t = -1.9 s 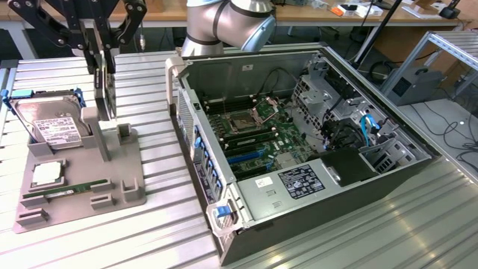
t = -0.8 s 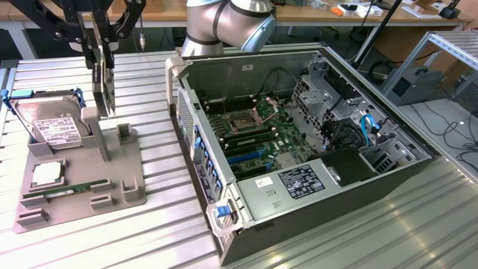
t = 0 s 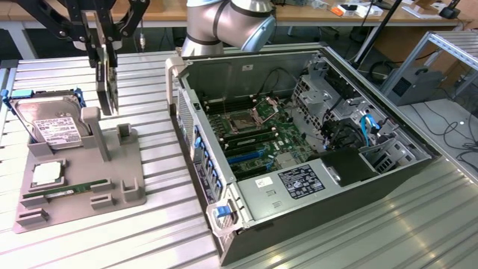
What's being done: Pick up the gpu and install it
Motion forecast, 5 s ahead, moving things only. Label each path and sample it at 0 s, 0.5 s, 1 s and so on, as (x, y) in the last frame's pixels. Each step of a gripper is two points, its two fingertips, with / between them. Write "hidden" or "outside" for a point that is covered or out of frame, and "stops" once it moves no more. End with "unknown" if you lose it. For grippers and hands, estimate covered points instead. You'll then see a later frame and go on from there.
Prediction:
graphics card: (106, 76) (114, 75) (120, 75) (124, 74) (128, 74) (131, 74) (134, 74) (137, 73) (142, 73) (146, 73) (152, 72)
gripper: (114, 63)/(99, 63) (122, 62)/(108, 63) (127, 62)/(113, 63) (131, 62)/(117, 63) (135, 62)/(122, 63) (138, 62)/(124, 63) (140, 62)/(127, 63) (143, 62)/(130, 63) (146, 62)/(133, 63) (152, 62)/(139, 63) (158, 62)/(145, 62)

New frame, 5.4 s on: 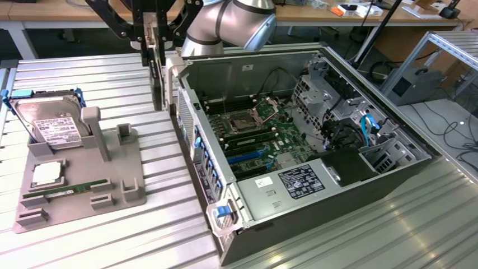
graphics card: (156, 72) (160, 72) (165, 72) (170, 72) (175, 72) (180, 72) (184, 72) (188, 72) (193, 72) (197, 72) (201, 72)
gripper: (162, 62)/(150, 62) (166, 62)/(154, 62) (171, 62)/(159, 62) (177, 62)/(165, 62) (181, 62)/(169, 62) (186, 62)/(175, 62) (191, 62)/(180, 62) (195, 62)/(183, 62) (199, 62)/(187, 62) (202, 62)/(190, 63) (206, 62)/(195, 63)

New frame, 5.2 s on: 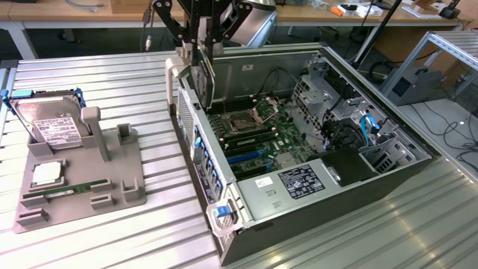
graphics card: (203, 72) (206, 72) (210, 72) (213, 73) (217, 73) (222, 74) (226, 74) (230, 74) (234, 74) (237, 75) (241, 75)
gripper: (208, 62)/(197, 63) (211, 62)/(200, 63) (215, 63)/(205, 63) (219, 63)/(208, 63) (222, 63)/(212, 64) (226, 63)/(216, 64) (230, 64)/(219, 64) (233, 64)/(223, 64) (237, 64)/(227, 65) (241, 65)/(231, 65) (244, 65)/(235, 66)

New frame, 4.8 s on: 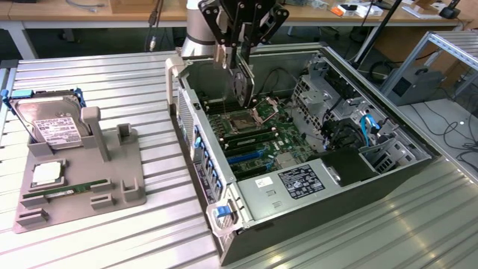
graphics card: (240, 75) (243, 75) (246, 76) (248, 76) (251, 76) (253, 76) (256, 77) (259, 77) (261, 78) (265, 79) (271, 80)
gripper: (243, 65)/(233, 66) (246, 65)/(237, 66) (249, 66)/(239, 66) (252, 66)/(242, 67) (255, 66)/(245, 67) (257, 67)/(248, 67) (260, 67)/(251, 68) (262, 68)/(253, 68) (264, 68)/(255, 69) (267, 71)/(258, 71) (273, 72)/(264, 73)

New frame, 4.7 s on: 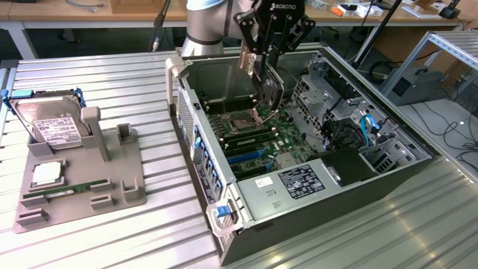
graphics card: (267, 79) (273, 80) (280, 81) (288, 81) (297, 81) (304, 81) stops
gripper: (270, 72)/(261, 72) (277, 73)/(269, 73) (284, 74)/(276, 74) (293, 74)/(285, 75) (301, 75)/(294, 76) (309, 75)/(301, 76) stops

